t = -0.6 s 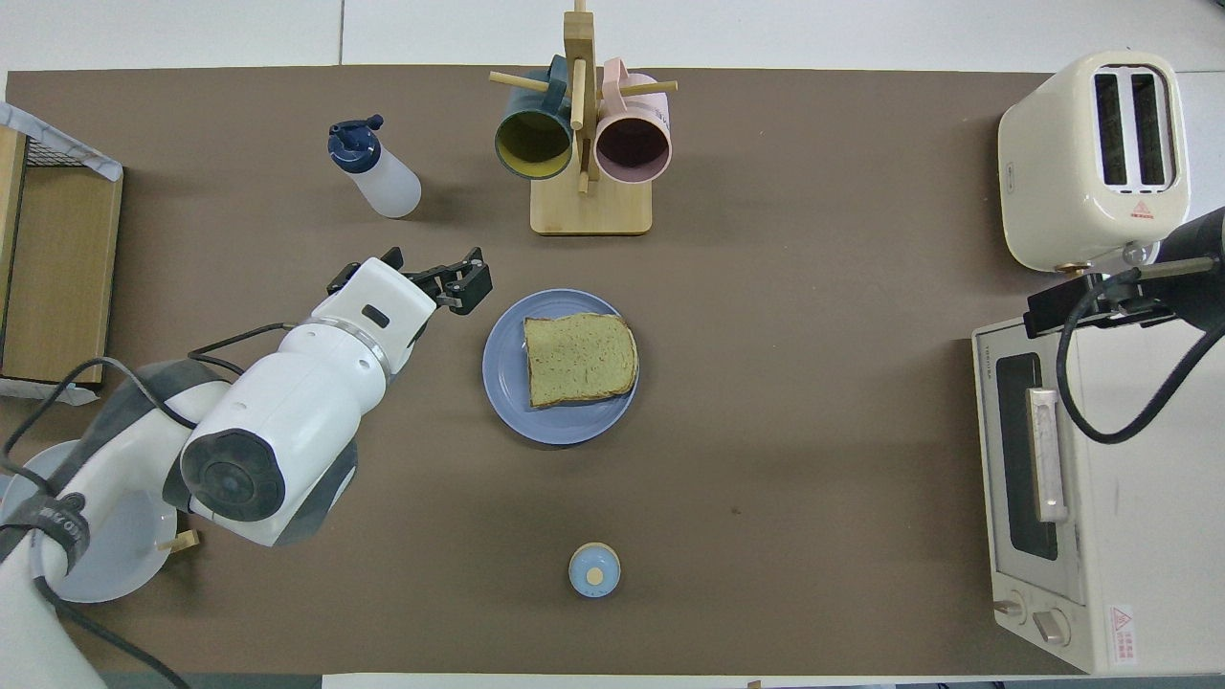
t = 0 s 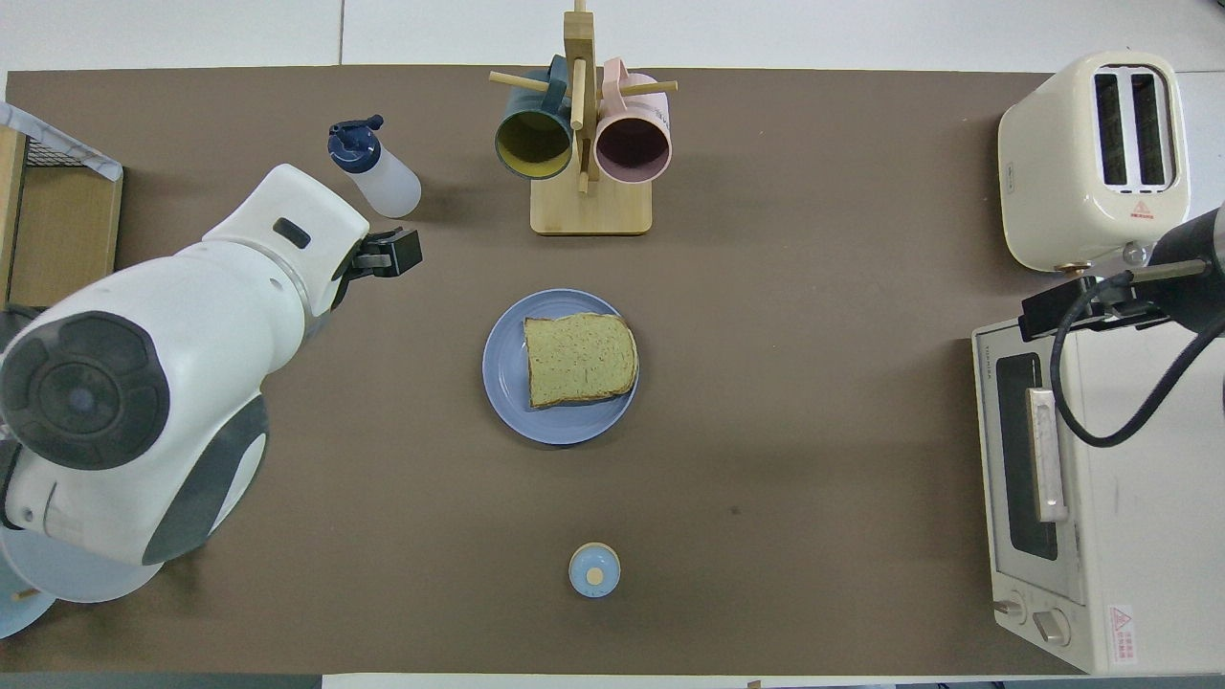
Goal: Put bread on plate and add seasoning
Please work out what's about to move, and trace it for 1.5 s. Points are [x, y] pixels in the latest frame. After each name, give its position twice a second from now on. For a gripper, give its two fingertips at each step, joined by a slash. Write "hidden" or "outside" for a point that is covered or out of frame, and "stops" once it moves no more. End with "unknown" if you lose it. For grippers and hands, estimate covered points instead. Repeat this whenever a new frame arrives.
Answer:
robot's left gripper: [390, 233]/[298, 244] [204, 271]/[98, 267] [60, 321]/outside [66, 339]/outside

